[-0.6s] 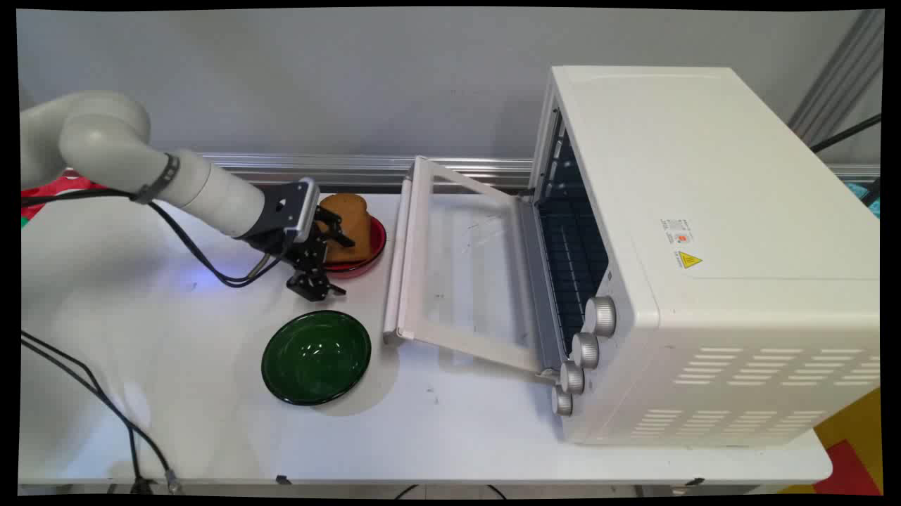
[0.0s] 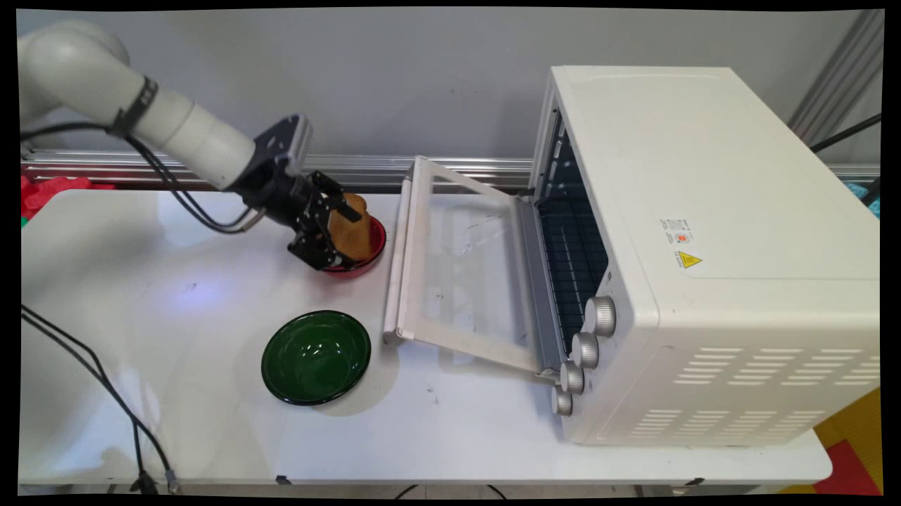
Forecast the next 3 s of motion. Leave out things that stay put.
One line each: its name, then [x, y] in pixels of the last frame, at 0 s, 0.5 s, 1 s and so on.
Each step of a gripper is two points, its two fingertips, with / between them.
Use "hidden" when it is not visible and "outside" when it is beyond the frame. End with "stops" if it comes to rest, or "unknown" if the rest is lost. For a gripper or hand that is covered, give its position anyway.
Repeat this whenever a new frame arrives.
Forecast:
white oven door with glass window: [466, 267] [466, 267] [466, 267] [466, 267] [466, 267] [470, 260] [476, 252]
black robot gripper: [359, 218]/[352, 264] [362, 222]/[356, 251] [358, 242]/[353, 247] [371, 254]/[368, 258] [388, 264]/[385, 269] [403, 249]/[400, 255] [410, 232]/[407, 238]

